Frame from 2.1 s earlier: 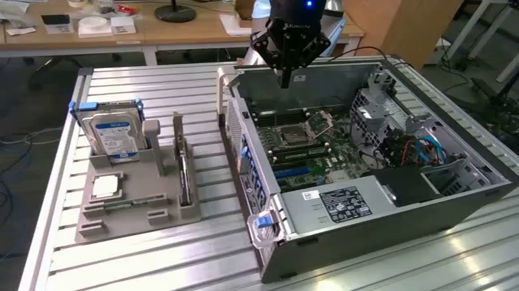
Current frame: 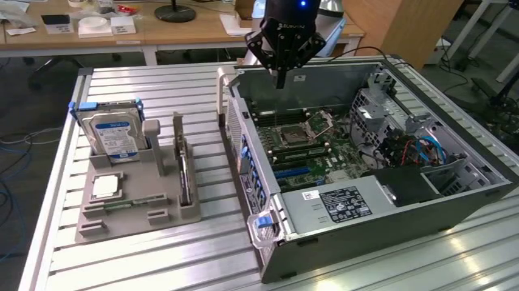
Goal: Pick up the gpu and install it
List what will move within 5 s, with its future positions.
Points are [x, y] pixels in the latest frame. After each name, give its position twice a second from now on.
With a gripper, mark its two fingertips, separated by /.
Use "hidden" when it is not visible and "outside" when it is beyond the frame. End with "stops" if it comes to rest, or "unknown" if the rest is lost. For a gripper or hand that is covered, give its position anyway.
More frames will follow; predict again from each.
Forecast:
gripper: [277, 86]/[277, 86] [276, 86]/[275, 86] [274, 86]/[274, 86] [272, 86]/[272, 86] [272, 86]/[271, 86] [270, 87]/[270, 87] stops

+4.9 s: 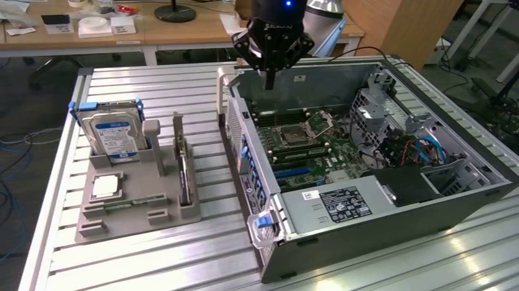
gripper: [267, 87]/[267, 87] [266, 87]/[266, 87] [265, 87]/[265, 87] [264, 87]/[263, 87] [261, 88]/[261, 88] [258, 88]/[257, 88] [254, 88]/[254, 88] [250, 89]/[250, 89] [246, 89]/[246, 89] [243, 89]/[242, 89] [239, 90]/[239, 90]

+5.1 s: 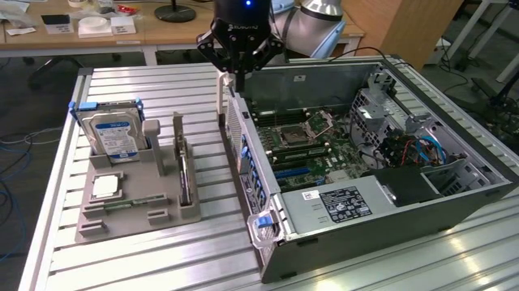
gripper: [238, 90]/[238, 90] [234, 90]/[234, 90] [230, 90]/[230, 90] [226, 91]/[226, 91] [222, 91]/[221, 91] [217, 91]/[217, 92] [212, 92]/[212, 92] [207, 92]/[207, 93] [202, 93]/[202, 93] [197, 94]/[196, 94] [191, 94]/[191, 94]

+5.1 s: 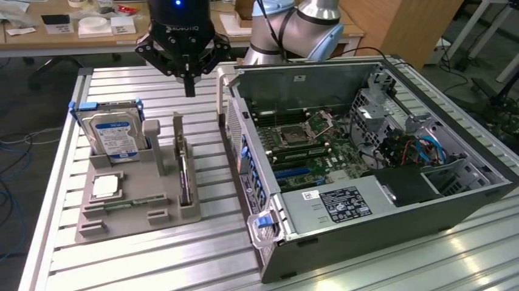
gripper: [190, 94]/[190, 94] [184, 95]/[184, 95] [178, 96]/[178, 96] [174, 96]/[173, 96] [172, 97]/[172, 97] [172, 97]/[172, 97] [172, 97]/[172, 97] [174, 97]/[170, 97] [182, 96]/[162, 97] [187, 94]/[156, 96] [188, 96]/[152, 99]

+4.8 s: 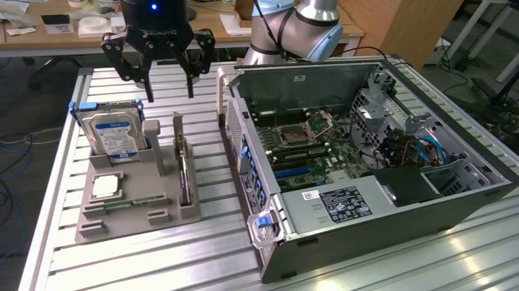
gripper: [189, 95]/[153, 98] [188, 96]/[152, 99] [188, 96]/[152, 100] [187, 97]/[151, 100] [187, 97]/[151, 100] [187, 97]/[151, 100] [188, 98]/[151, 101] [188, 99]/[151, 102] [188, 102]/[152, 106] [188, 107]/[153, 110] [189, 110]/[154, 114]

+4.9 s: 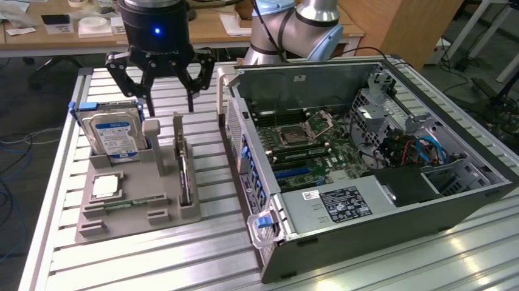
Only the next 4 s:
gripper: [189, 110]/[154, 114] [189, 111]/[154, 115] [189, 111]/[154, 115] [189, 112]/[154, 116] [189, 112]/[154, 116] [189, 112]/[154, 116] [189, 114]/[155, 118] [190, 118]/[156, 122] [190, 122]/[157, 126]

